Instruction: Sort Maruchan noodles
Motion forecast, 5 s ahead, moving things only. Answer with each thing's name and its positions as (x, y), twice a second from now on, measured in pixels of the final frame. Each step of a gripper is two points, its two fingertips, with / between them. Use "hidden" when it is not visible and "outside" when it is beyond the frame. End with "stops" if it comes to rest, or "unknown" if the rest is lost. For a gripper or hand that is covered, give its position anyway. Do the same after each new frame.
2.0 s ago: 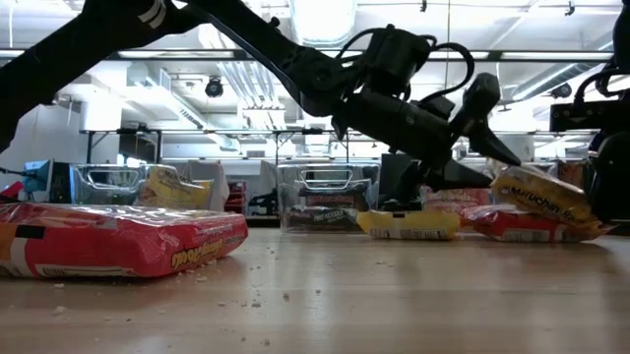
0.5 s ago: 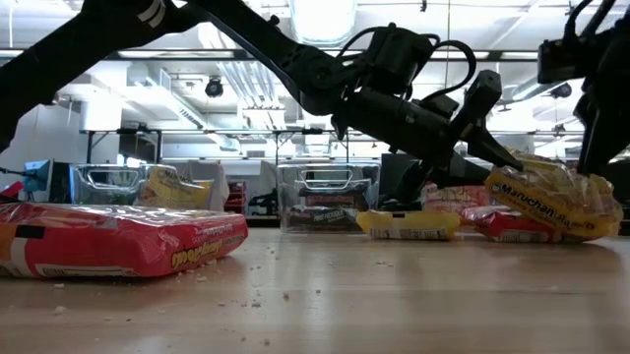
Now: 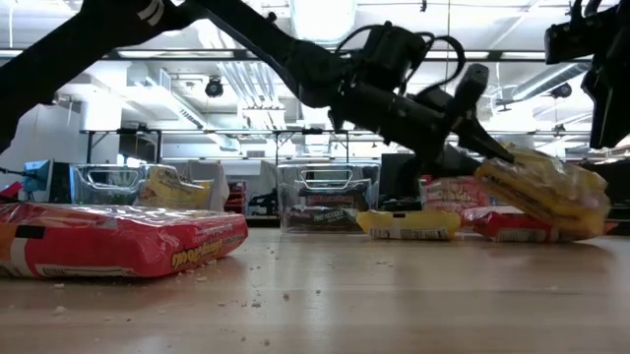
yellow Maruchan noodle packet: (543, 193) (449, 145) (354, 109) (257, 102) (200, 121) (171, 148) (165, 172) (187, 173) (188, 179) (186, 183) (185, 186)
clear plastic bin with yellow packets: (140, 196) (140, 196) (140, 196) (140, 196) (140, 196) (140, 196) (140, 196) (159, 196) stops
robot's left gripper: (499, 169)/(508, 158) (424, 124)/(432, 118) (326, 88)/(333, 83) (237, 88)/(244, 84) (172, 102)/(181, 100) (154, 122)/(163, 122) (151, 148)/(160, 147) (177, 150)/(186, 147) (172, 151)/(182, 151) (177, 157)/(186, 157) (179, 164)/(190, 164)
robot's right gripper: (610, 146)/(598, 147) (604, 146)/(589, 145) (593, 144)/(581, 143) (589, 142)/(577, 143) (588, 141)/(576, 142) (586, 140)/(575, 142) stops

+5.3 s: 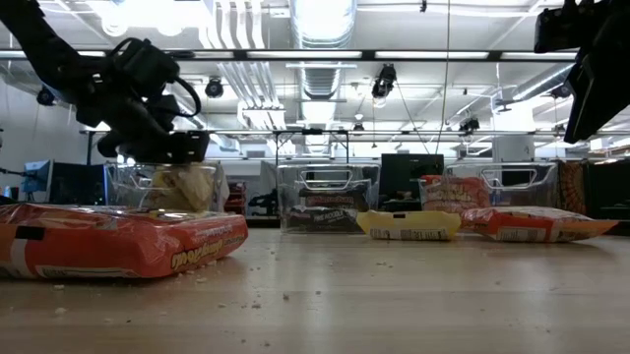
yellow Maruchan noodle packet: (184, 188) (178, 188) (171, 188) stops
red Maruchan noodle packet: (114, 240) (114, 240) (114, 240) (114, 240) (114, 240) (114, 240) (114, 240) (114, 240) (123, 239) (133, 239) (142, 238)
robot's left gripper: (175, 165)/(188, 166) (158, 164)/(179, 168) (158, 137)/(178, 143) (226, 132)/(243, 124) (208, 110)/(223, 85) (173, 148)/(192, 109) (95, 156)/(128, 120) outside/(48, 174) (10, 235)/(74, 203) (82, 263)/(140, 207) (114, 273)/(169, 218)

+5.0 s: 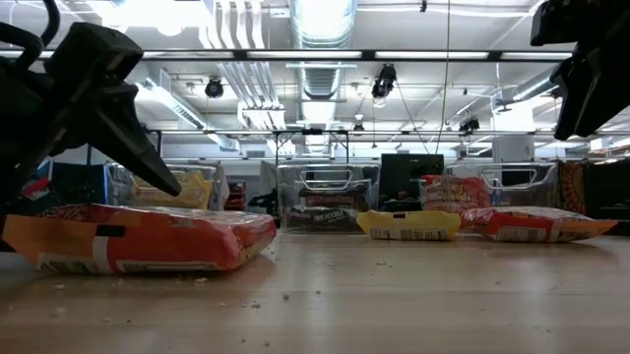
red Maruchan noodle packet: (142, 238) (145, 238) (153, 239) (157, 232) (169, 230) (187, 242) (194, 242) (217, 243) (241, 242) (257, 242) (261, 239)
robot's left gripper: (114, 273)/(169, 218) (119, 273)/(172, 221) (131, 268)/(173, 226) (142, 254)/(169, 226) (158, 213)/(181, 184) (156, 217)/(173, 195) (166, 252)/(197, 210) (190, 253)/(224, 207) (241, 227)/(273, 180) (235, 247)/(269, 204) (245, 246)/(280, 197)
robot's right gripper: (583, 134)/(562, 138) (583, 134)/(563, 138) (583, 134)/(563, 138) (584, 135)/(561, 138) (548, 95)/(529, 114) (517, 61)/(508, 94) (522, 117)/(523, 157) (475, 179)/(473, 218) (430, 202)/(430, 236) (405, 227)/(406, 256) (371, 238)/(378, 258)

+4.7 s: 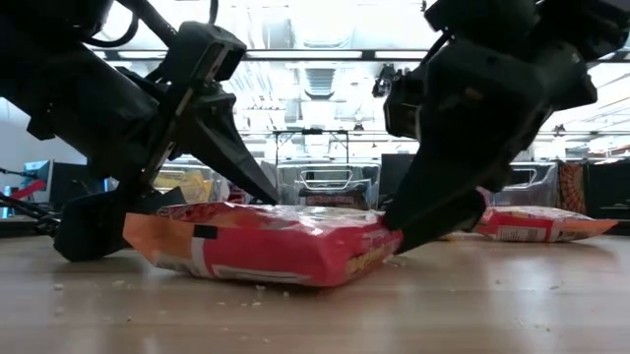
red Maruchan noodle packet: (264, 242) (260, 237) (262, 235) (282, 205) (343, 114) (366, 72) (389, 29) (399, 18) (403, 21) (418, 28) (438, 64)
robot's left gripper: (230, 255)/(266, 209) (248, 245)/(283, 196) (254, 237)/(275, 208) (272, 204)/(290, 174) (313, 113)/(329, 90) (330, 64)/(347, 43) (350, 31)/(366, 9) (354, 23)/(369, 0) (359, 22)/outside (361, 7)/outside (333, 21)/outside
robot's right gripper: (387, 225)/(391, 249) (370, 246)/(377, 264) (371, 239)/(376, 259) (455, 110)/(440, 169) (433, 9)/(426, 74) (432, 44)/(431, 88) (413, 8)/(408, 56) (409, 2)/(401, 42) (410, 12)/(405, 35) (419, 8)/(414, 30) (446, 72)/(446, 83)

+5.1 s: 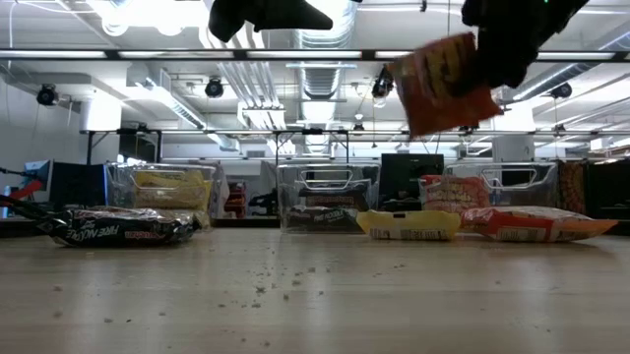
red Maruchan noodle packet: (444, 86) (482, 119) (481, 150) (479, 176) (477, 187) (476, 188) (478, 189) (474, 194) (471, 198) stops
robot's left gripper: (333, 23)/outside (331, 28)/(357, 4) (326, 40)/(351, 20) (320, 47)/(345, 34) (317, 62)/(341, 53) (317, 65)/(342, 57) (315, 68)/(340, 62) (315, 71)/(338, 65) (313, 73)/(337, 68) (316, 84)/(341, 73) (313, 120)/(338, 94)
robot's right gripper: (454, 93)/(455, 99) (491, 123)/(493, 120) (498, 151)/(495, 148) (488, 175)/(481, 172) (484, 184)/(478, 181) (483, 184)/(477, 181) (482, 186)/(475, 184) (496, 185)/(484, 183) (486, 178)/(474, 172) (449, 130)/(452, 141) (485, 98)/(477, 125)

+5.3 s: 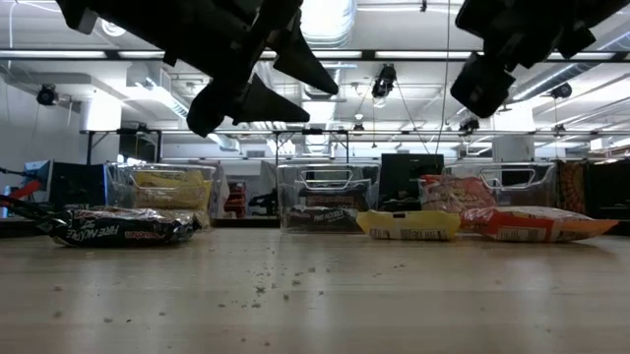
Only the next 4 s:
black Maruchan noodle packet: hidden hidden hidden hidden hidden hidden (626, 226) (624, 227) (568, 230)
robot's left gripper: (310, 116)/(334, 90) (324, 121)/(349, 91) (363, 122)/(393, 91) (373, 104)/(404, 71) (372, 107)/(403, 75) (371, 108)/(402, 77) (378, 111)/(409, 75) (385, 112)/(415, 70) (387, 113)/(418, 69)
robot's right gripper: (490, 32)/(466, 72) (594, 21)/(561, 82) outside outside outside outside outside outside outside/(611, 224)

